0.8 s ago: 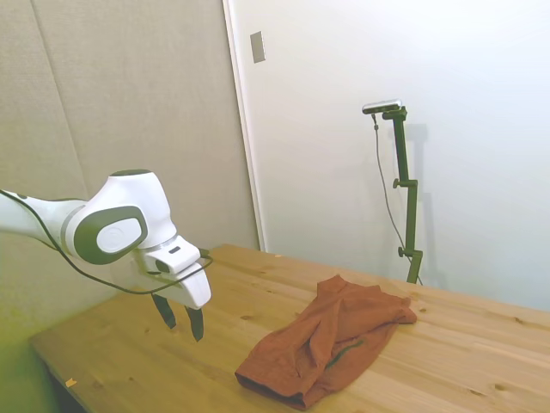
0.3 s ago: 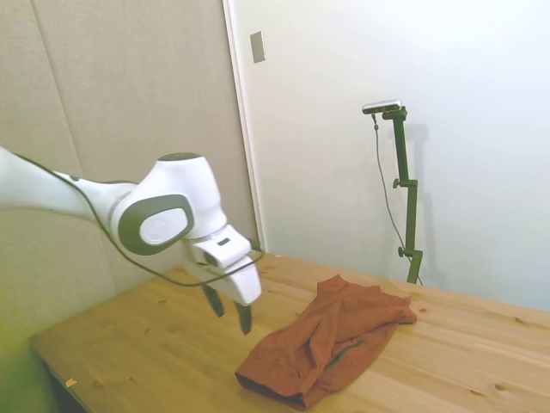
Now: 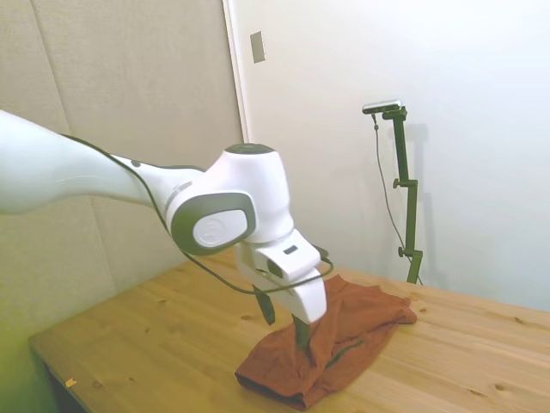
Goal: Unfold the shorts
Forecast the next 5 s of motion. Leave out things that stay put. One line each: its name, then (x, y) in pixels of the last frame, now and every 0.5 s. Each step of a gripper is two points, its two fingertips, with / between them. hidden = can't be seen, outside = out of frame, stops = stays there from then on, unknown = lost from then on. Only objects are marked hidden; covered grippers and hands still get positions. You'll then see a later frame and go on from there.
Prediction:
rust-red shorts: (323, 339) (321, 338) (318, 337) (318, 337) (317, 337) (318, 337) (323, 339) (325, 342) (320, 342) (315, 342) (312, 343)
gripper: (308, 349)/(281, 324) (314, 375)/(286, 343) (297, 379)/(271, 346) (294, 383)/(272, 352) (290, 378)/(279, 362) (289, 372)/(288, 372) (304, 368)/(304, 368) (294, 321)/(294, 321) (239, 308)/(239, 308) (226, 317)/(221, 314) (231, 286)/(214, 278)

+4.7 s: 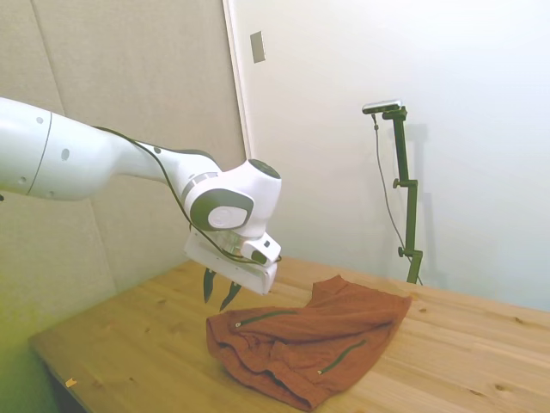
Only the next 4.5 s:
gripper: (222, 305)/(212, 300) (280, 300)/(258, 289) (367, 303)/(341, 285) (378, 311)/(355, 293) (387, 322)/(365, 303) (381, 320)/(367, 309) (372, 313)/(368, 310) (352, 289)/(352, 289) (299, 247)/(299, 247) (272, 251)/(271, 250)

